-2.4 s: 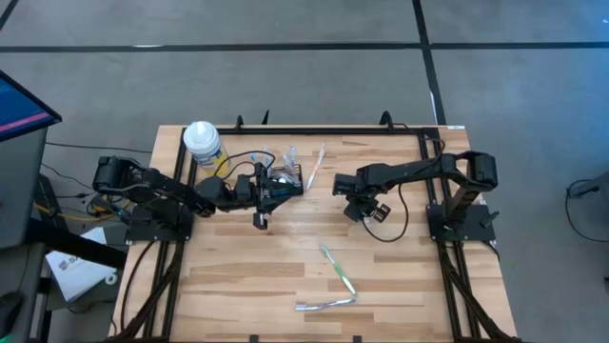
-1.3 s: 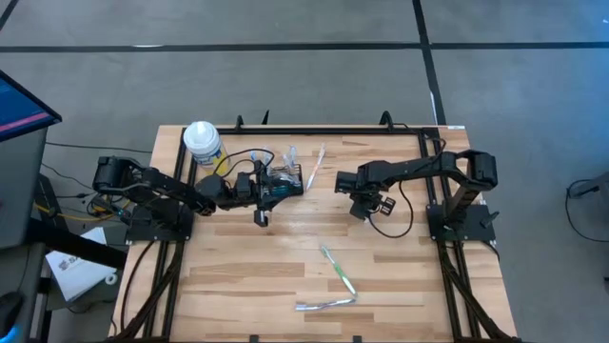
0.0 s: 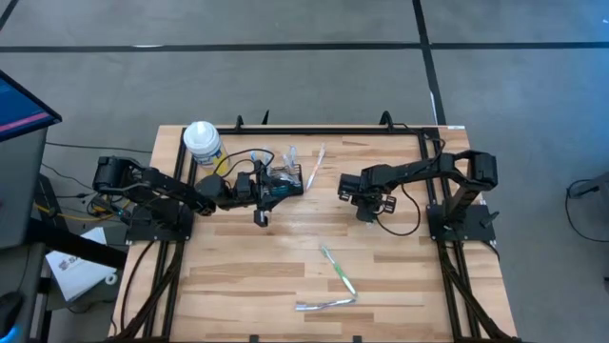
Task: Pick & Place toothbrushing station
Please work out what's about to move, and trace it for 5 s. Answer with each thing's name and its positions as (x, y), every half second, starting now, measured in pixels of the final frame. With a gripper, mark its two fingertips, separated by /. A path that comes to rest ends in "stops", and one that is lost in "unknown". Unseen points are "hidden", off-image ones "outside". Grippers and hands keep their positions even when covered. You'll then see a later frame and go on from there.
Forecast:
white and blue toothbrush: hidden hidden (360, 205) (352, 210) (346, 208) (334, 199) (321, 190) (311, 183) (307, 179) (304, 174) (301, 172)
robot's right gripper: (366, 207)/(360, 205) (361, 208)/(361, 207) (360, 210)/(360, 210) (350, 212)/(350, 212) (345, 211)/(345, 211) (334, 194)/(334, 194) (321, 189)/(321, 189) (312, 180)/(312, 180) (313, 173)/(313, 173) (305, 170)/(305, 170) (302, 168)/(302, 168)

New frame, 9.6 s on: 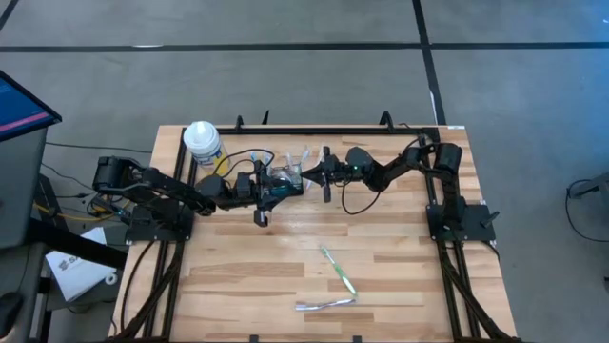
robot's right gripper: (301, 174)/(301, 174) (301, 177)/(301, 170) (301, 178)/(301, 168) (304, 187)/(304, 178) (316, 203)/(316, 196) (324, 220)/(323, 215) (333, 244)/(332, 238) (339, 261)/(338, 255) (340, 267)/(340, 262) (342, 274)/(343, 268) (344, 279)/(345, 273)

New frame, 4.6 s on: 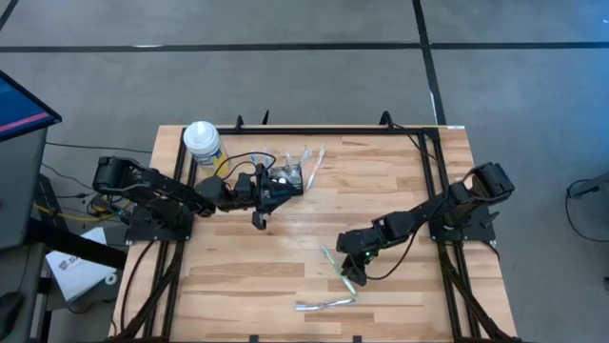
green and white toothbrush: (339, 271) (338, 273) (336, 275) (333, 277) (330, 270) (326, 249) (317, 229) (308, 212) (304, 200) stops
robot's left gripper: (291, 187)/(291, 197) (291, 188)/(291, 197) (292, 188)/(292, 198) (292, 188)/(292, 198) (292, 188)/(292, 198) (292, 188)/(292, 198) (292, 188)/(292, 198) (292, 189)/(292, 199) (292, 192)/(292, 201) (304, 194)/(304, 204) (304, 193)/(303, 203)
robot's right gripper: (342, 275)/(343, 269) (345, 280)/(346, 274) (342, 284)/(343, 278) (343, 281)/(343, 281) (341, 275)/(341, 275) (335, 253)/(335, 253) (328, 233)/(328, 233) (319, 219)/(319, 219) (316, 210)/(316, 210) stops

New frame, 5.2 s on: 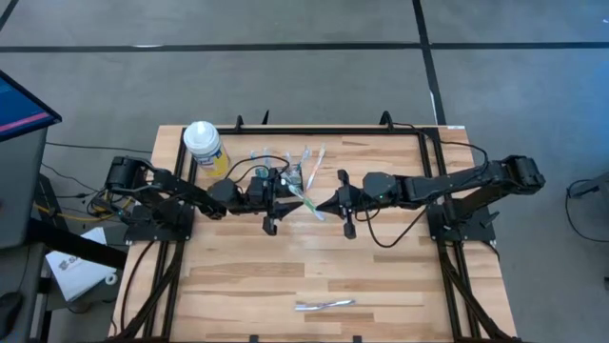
green and white toothbrush: (304, 198) (304, 198) (303, 197) (291, 192) (279, 186) (268, 180) (261, 174) (257, 169) (257, 169) (261, 172) (264, 174)
robot's left gripper: (304, 193)/(303, 203) (303, 197)/(303, 198) (302, 197)/(302, 198) (293, 193)/(293, 194) (277, 183)/(277, 184) (265, 175)/(265, 175) (257, 169)/(257, 169) (253, 164)/(253, 164) (254, 162)/(254, 163) (259, 165)/(259, 166) (264, 169)/(264, 169)

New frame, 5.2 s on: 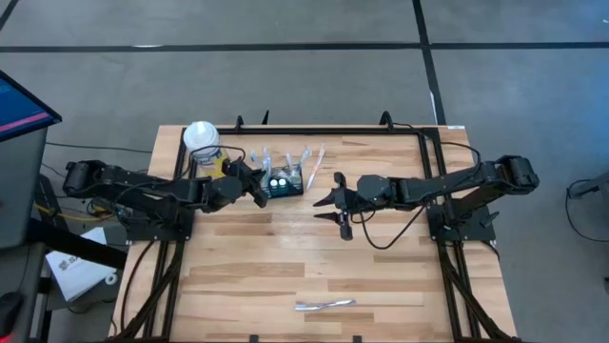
robot's left gripper: (265, 170)/(265, 170) (266, 171)/(266, 171) (260, 172)/(261, 172) (260, 173)/(263, 175) (259, 171)/(263, 174) (259, 170)/(263, 173) (258, 171)/(261, 174) (253, 174)/(257, 177) (259, 189)/(261, 193) (262, 200)/(264, 204) (262, 200)/(264, 204)
robot's right gripper: (314, 216)/(313, 207) (314, 216)/(313, 207) (314, 216)/(313, 207) (314, 216)/(313, 207) (314, 216)/(313, 207) (314, 216)/(313, 207) (314, 216)/(313, 207) (314, 216)/(314, 207) (314, 216)/(314, 207) (321, 234)/(320, 226) (329, 266)/(327, 258)

